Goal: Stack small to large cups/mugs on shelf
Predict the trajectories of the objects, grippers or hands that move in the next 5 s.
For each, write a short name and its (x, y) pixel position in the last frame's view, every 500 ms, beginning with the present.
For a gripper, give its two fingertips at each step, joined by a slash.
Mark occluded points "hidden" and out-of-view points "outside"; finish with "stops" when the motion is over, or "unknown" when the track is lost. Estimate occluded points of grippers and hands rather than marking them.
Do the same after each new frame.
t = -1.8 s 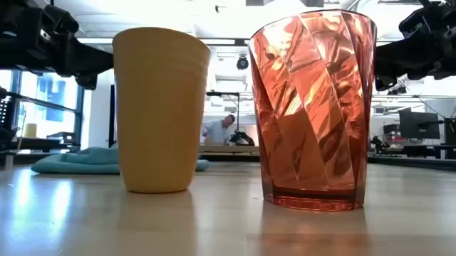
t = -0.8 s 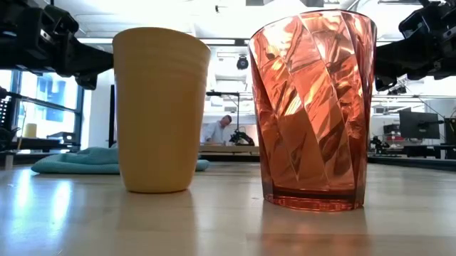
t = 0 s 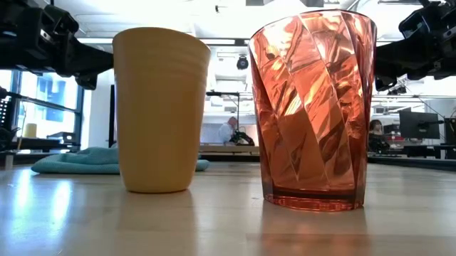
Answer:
robot's left gripper: (119, 65)/(117, 64) (119, 65)/(117, 64) (119, 58)/(117, 55) (119, 58)/(118, 54) (121, 61)/(120, 57) (118, 65)/(117, 61) (109, 40)/(106, 35) outside (129, 36)/(125, 29) (144, 33)/(143, 26) (151, 59)/(150, 52)
robot's right gripper: (366, 55)/(358, 62) (366, 54)/(358, 62) (366, 55)/(358, 62) (366, 54)/(358, 62) (364, 48)/(360, 64) (364, 47)/(360, 63) (360, 55)/(357, 69) (355, 59)/(352, 71) stops

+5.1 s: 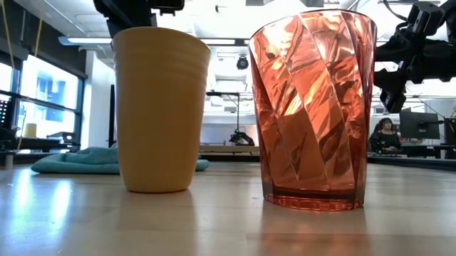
robot's left gripper: (149, 64)/(148, 57) (162, 73)/(161, 67) (204, 35)/(204, 31) (166, 28)/(165, 23) (158, 57)/(155, 37) (148, 52)/(142, 32) (165, 54)/(161, 38) (172, 79)/(170, 65) (181, 97)/(182, 87) (178, 98)/(178, 91) (165, 101)/(164, 96)

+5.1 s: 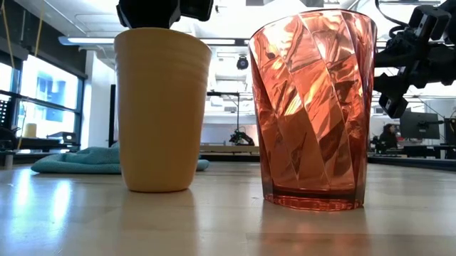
yellow plastic cup: (162, 109) (159, 110) (159, 96) (172, 91) (176, 96) (170, 99) (166, 102) (165, 106) (163, 110) (164, 113) (165, 117)
robot's left gripper: (164, 101)/(164, 96) (165, 99)/(165, 99) (158, 94)/(158, 94) (175, 75)/(175, 75) (176, 77)/(176, 77) (168, 80)/(168, 80) (160, 81)/(160, 81) (162, 90)/(162, 90) (160, 91)/(160, 91) (161, 93)/(161, 93) (160, 102)/(160, 102)
robot's right gripper: (357, 68)/(354, 81) (357, 68)/(354, 81) (357, 68)/(354, 81) (357, 68)/(354, 81) (356, 68)/(354, 81) (351, 70)/(350, 82) (348, 71)/(347, 83) stops

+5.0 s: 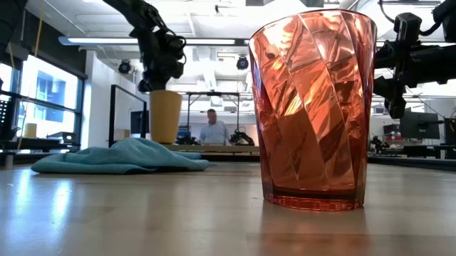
robot's left gripper: (160, 102)/(160, 102) (159, 102)/(159, 102) (158, 99)/(158, 99) (156, 99)/(157, 99) (158, 100)/(159, 99) (155, 100)/(158, 98) (166, 65)/(170, 62) (197, 37)/(198, 28) (218, 20)/(217, 2) (242, 32)/(249, 6) (250, 65)/(264, 41)
robot's right gripper: (347, 72)/(347, 83) (347, 72)/(347, 83) (347, 72)/(347, 84) (346, 72)/(347, 84) (347, 72)/(347, 83) (347, 72)/(347, 83) (347, 72)/(347, 83) (347, 72)/(347, 83) (353, 65)/(350, 78) (357, 69)/(354, 81) (358, 70)/(354, 83)

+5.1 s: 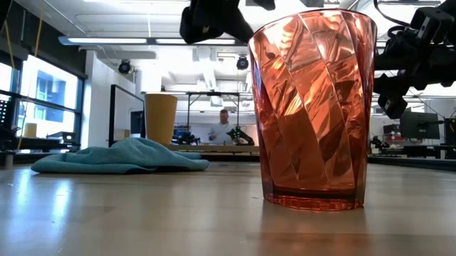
faceted red translucent tumbler: (313, 109) (313, 109) (313, 109) (313, 109) (300, 92) (255, 75) (238, 77) (228, 88) (219, 96) (211, 104) (210, 110)
robot's left gripper: (250, 66)/(264, 43) (247, 82)/(263, 62) (256, 99)/(269, 84) (257, 111)/(268, 102) (260, 109)/(260, 109) (235, 85)/(236, 85) (230, 69)/(230, 69) (223, 77)/(223, 77) (209, 83)/(209, 83) (204, 94)/(204, 94) (204, 97)/(204, 97)
robot's right gripper: (358, 70)/(354, 83) (358, 70)/(354, 83) (358, 72)/(354, 85) (359, 72)/(355, 85) (359, 72)/(355, 84) (359, 72)/(355, 85) (359, 72)/(355, 85) (359, 71)/(355, 85) (350, 75)/(349, 87) (346, 76)/(346, 88) (346, 76)/(346, 88)

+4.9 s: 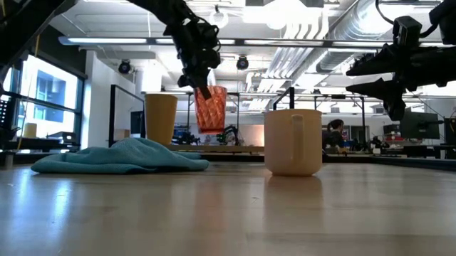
faceted red translucent tumbler: (211, 110) (209, 112) (207, 114) (204, 117) (207, 119) stops
robot's left gripper: (204, 97)/(204, 97) (201, 97)/(201, 97) (200, 98)/(200, 98) (198, 104)/(198, 104) (202, 106)/(202, 106) (201, 108)/(201, 108) (199, 109)/(202, 108) (199, 99)/(203, 96) (196, 65)/(199, 60) (198, 33)/(200, 24) (195, 26)/(197, 14)
robot's right gripper: (346, 76)/(346, 88) (346, 76)/(346, 88) (346, 76)/(346, 88) (346, 76)/(346, 88) (346, 76)/(346, 88) (346, 76)/(346, 88) (346, 76)/(346, 88) (346, 76)/(346, 88) (351, 72)/(350, 85) (367, 74)/(365, 90) (384, 50)/(380, 68)

